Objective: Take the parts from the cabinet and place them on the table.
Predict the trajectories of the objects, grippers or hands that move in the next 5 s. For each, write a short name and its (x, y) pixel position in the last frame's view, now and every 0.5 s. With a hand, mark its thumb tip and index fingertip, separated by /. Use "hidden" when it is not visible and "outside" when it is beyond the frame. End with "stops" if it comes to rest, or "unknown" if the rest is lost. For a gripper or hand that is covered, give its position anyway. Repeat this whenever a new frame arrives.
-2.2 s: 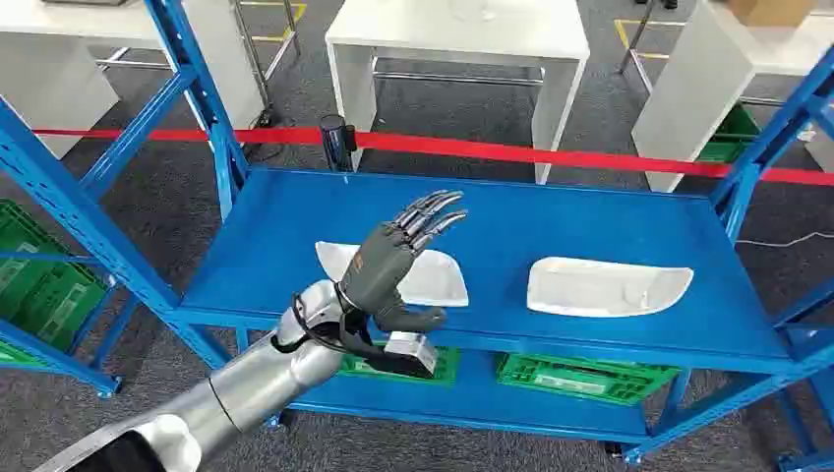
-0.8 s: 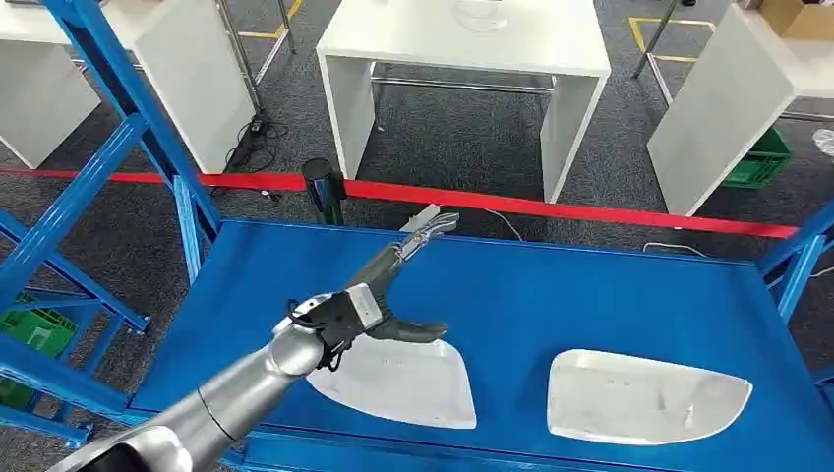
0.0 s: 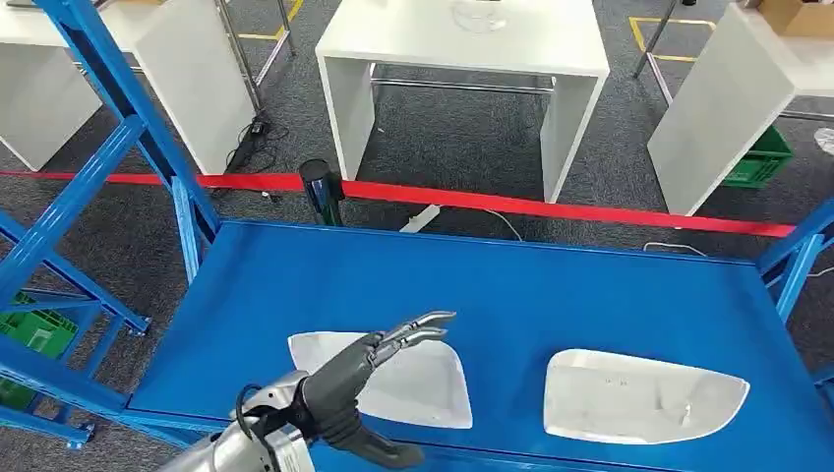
white plastic mirror cover: (386, 378) (386, 378) (386, 378) (379, 373) (377, 360) (394, 337) (421, 309) (397, 298) (369, 295) (343, 293) (354, 292)
left robot hand: (422, 455)/(446, 334) (416, 450)/(439, 355) (404, 445)/(432, 362) (390, 428)/(419, 376) (387, 403)/(409, 383) (393, 380)/(397, 360) (399, 358)/(382, 323) (376, 356)/(348, 313) (356, 358)/(323, 316) (338, 359)/(302, 319) (347, 351)/(314, 314)

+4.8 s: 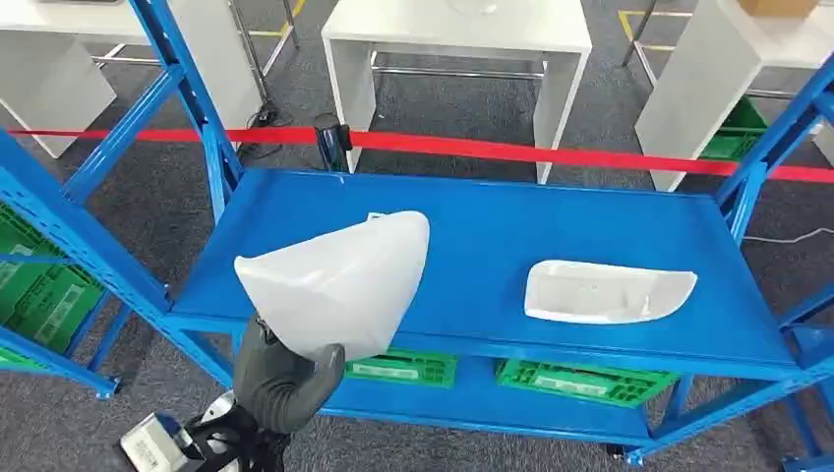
white plastic mirror cover: (338, 286) (378, 303) (386, 296) (371, 287) (349, 270) (325, 282) (321, 289) (310, 273) (311, 253) (285, 260) (263, 267)
left robot hand: (336, 347)/(298, 312) (362, 357)/(336, 318) (374, 344)/(347, 310) (363, 333)/(335, 301) (344, 308)/(316, 282) (324, 321)/(296, 297) (319, 327)/(292, 303) (310, 309)/(282, 287) (312, 285)/(283, 266) (288, 291)/(259, 272) (269, 297)/(238, 280)

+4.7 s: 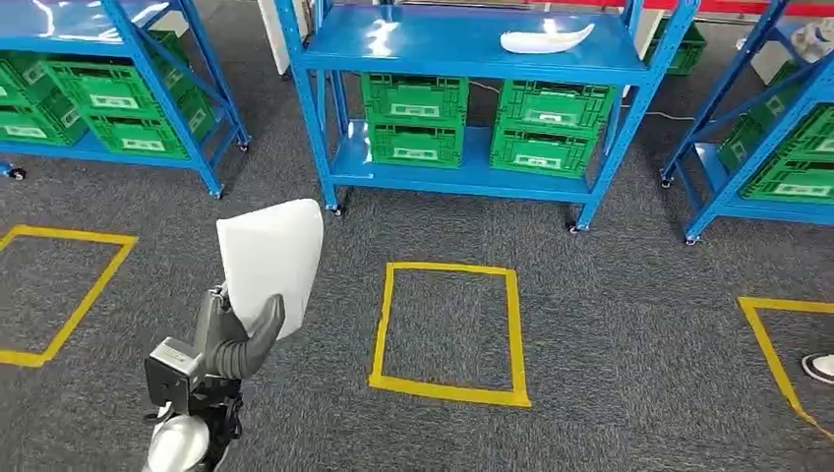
white plastic mirror cover: (271, 266) (257, 268) (230, 260) (199, 248) (169, 237) (120, 214) (97, 197) (81, 186) (75, 169) (79, 148) (80, 148)
left robot hand: (276, 296)/(246, 278) (264, 298)/(233, 281) (242, 292)/(208, 276) (217, 283)/(181, 270) (191, 274)/(153, 263) (148, 255)/(103, 245) (127, 245)/(74, 233) (115, 234)/(60, 221) (105, 218)/(49, 202) (102, 200)/(49, 180) (99, 202)/(49, 178)

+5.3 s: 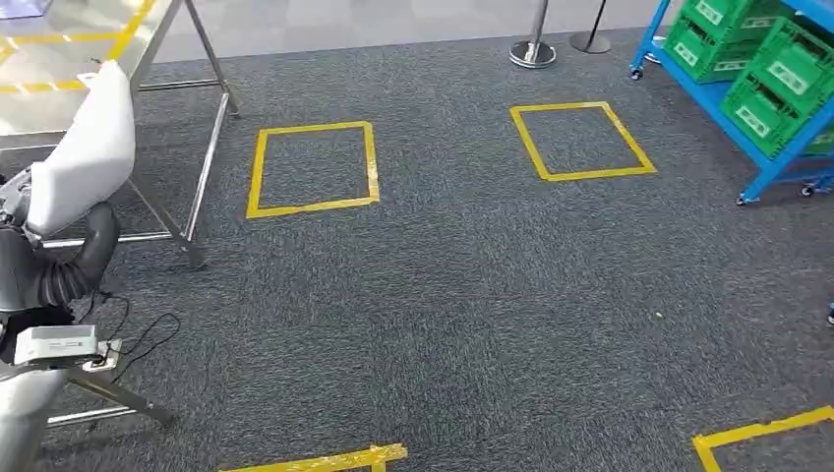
white plastic mirror cover: (85, 151) (86, 156) (86, 153) (83, 155) (66, 147) (36, 155) (18, 162) (11, 160) (9, 149) (9, 153) (16, 162)
left robot hand: (102, 205)/(53, 176) (102, 216)/(56, 188) (103, 207)/(56, 181) (102, 203)/(55, 180) (88, 189)/(38, 169) (68, 192)/(14, 180) (53, 200)/(2, 190) (43, 190)/(1, 184) (40, 181)/(0, 173) (40, 186)/(0, 179) (50, 197)/(0, 186)

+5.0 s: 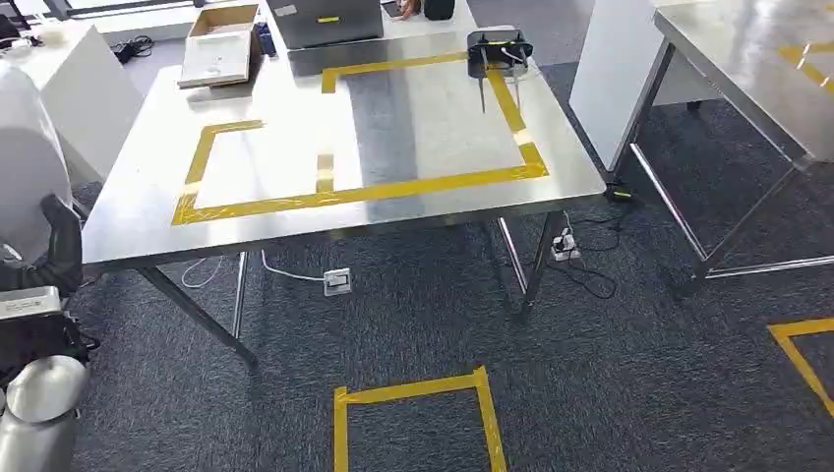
white plastic mirror cover: (16, 162) (11, 164) (46, 154) (124, 160) (191, 201) (258, 243) (263, 237) (258, 215) (267, 191) (284, 162) (297, 138)
left robot hand: (50, 197)/(0, 186) (43, 198)/(0, 189) (73, 186)/(33, 171) (147, 195)/(120, 164) (229, 255)/(216, 207) (310, 316)/(311, 249) (267, 288)/(203, 192) (214, 340)/(99, 213) (208, 363)/(86, 229) (223, 356)/(116, 226) (252, 335)/(192, 254)

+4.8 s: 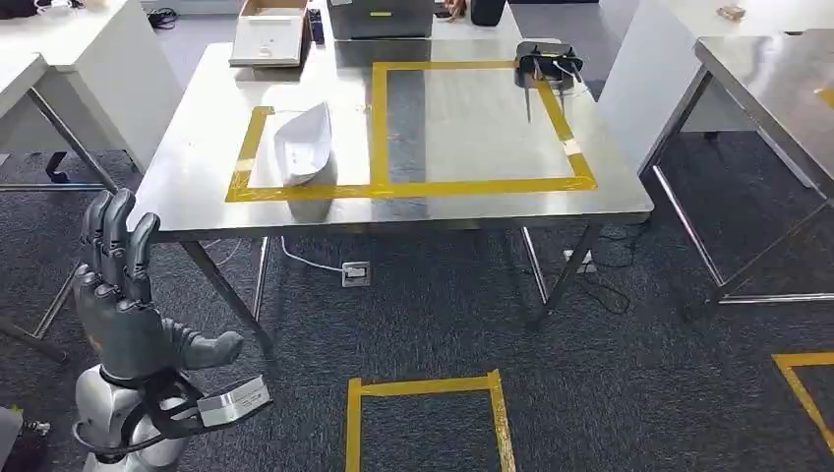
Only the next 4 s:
white plastic mirror cover: (302, 143) (288, 129) (317, 102) (314, 85) (328, 73) (342, 61) (356, 44) (353, 24) (369, 15)
left robot hand: (240, 342)/(152, 216) (270, 326)/(252, 310) outside outside outside outside outside outside outside

